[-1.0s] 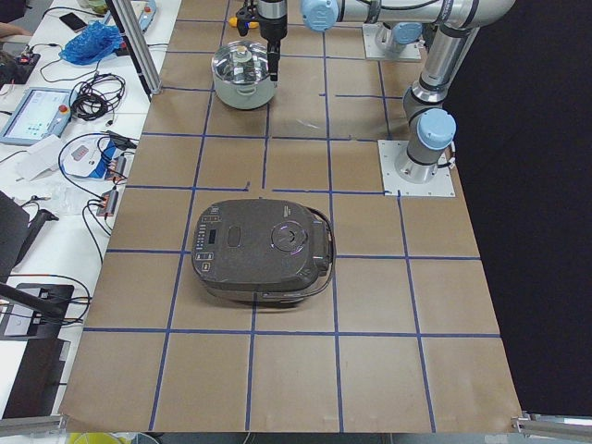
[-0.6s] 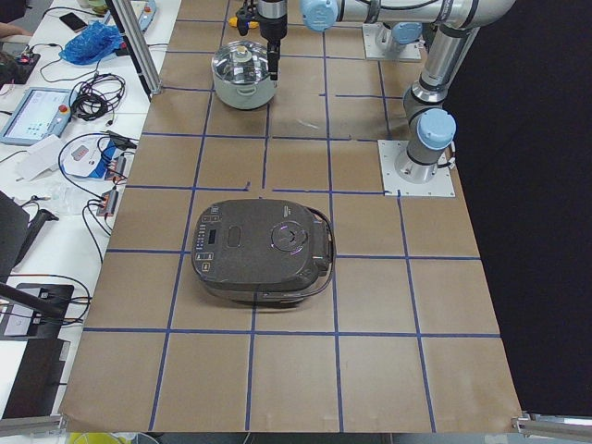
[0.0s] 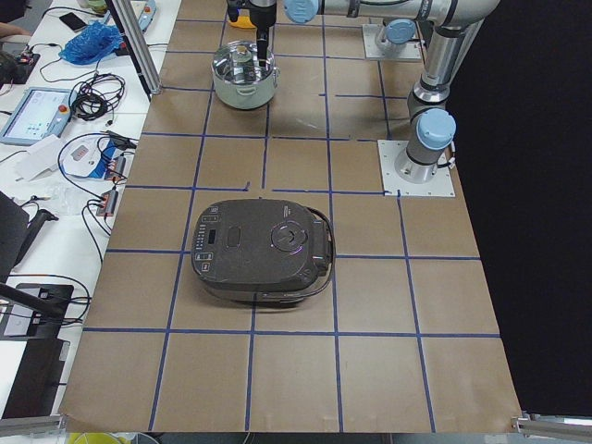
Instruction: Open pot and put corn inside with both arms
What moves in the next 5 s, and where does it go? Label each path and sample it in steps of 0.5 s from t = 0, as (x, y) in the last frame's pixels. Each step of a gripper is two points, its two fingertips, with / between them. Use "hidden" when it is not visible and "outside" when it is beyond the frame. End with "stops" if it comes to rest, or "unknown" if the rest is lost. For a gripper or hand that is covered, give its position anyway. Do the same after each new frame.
glass pot lid: (243, 62) (243, 62) (243, 60) (243, 57) (242, 54) (234, 61) (221, 78) (219, 112) (217, 147) (221, 156) (226, 160)
yellow corn cob: (244, 22) (244, 22) hidden hidden hidden hidden (240, 49) (242, 61) (245, 73) stops
left gripper: (263, 67)/(263, 59) (246, 58)/(246, 52) (239, 53)/(239, 47) (239, 51)/(239, 46) (239, 50)/(239, 45) (230, 57)/(230, 52) (217, 73)/(218, 68) (214, 107)/(215, 102) (211, 142)/(212, 137) (218, 144)/(218, 137) (227, 137)/(227, 129)
right gripper: outside outside outside outside (241, 20)/(241, 15) (240, 32)/(240, 27) (239, 51)/(239, 45) (240, 63)/(240, 58) (242, 75)/(242, 70) outside outside

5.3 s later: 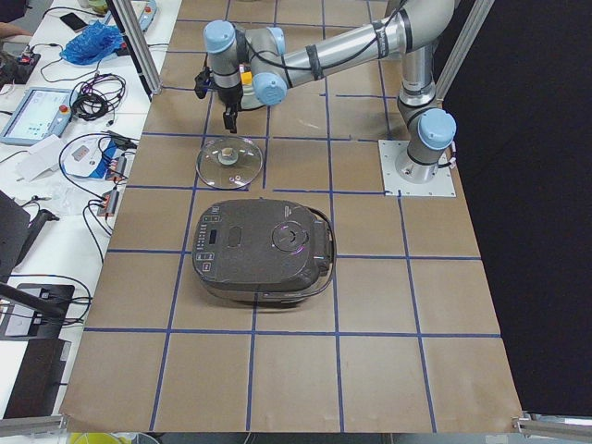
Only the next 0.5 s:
left gripper: (232, 133)/(231, 125) (256, 100)/(255, 91)

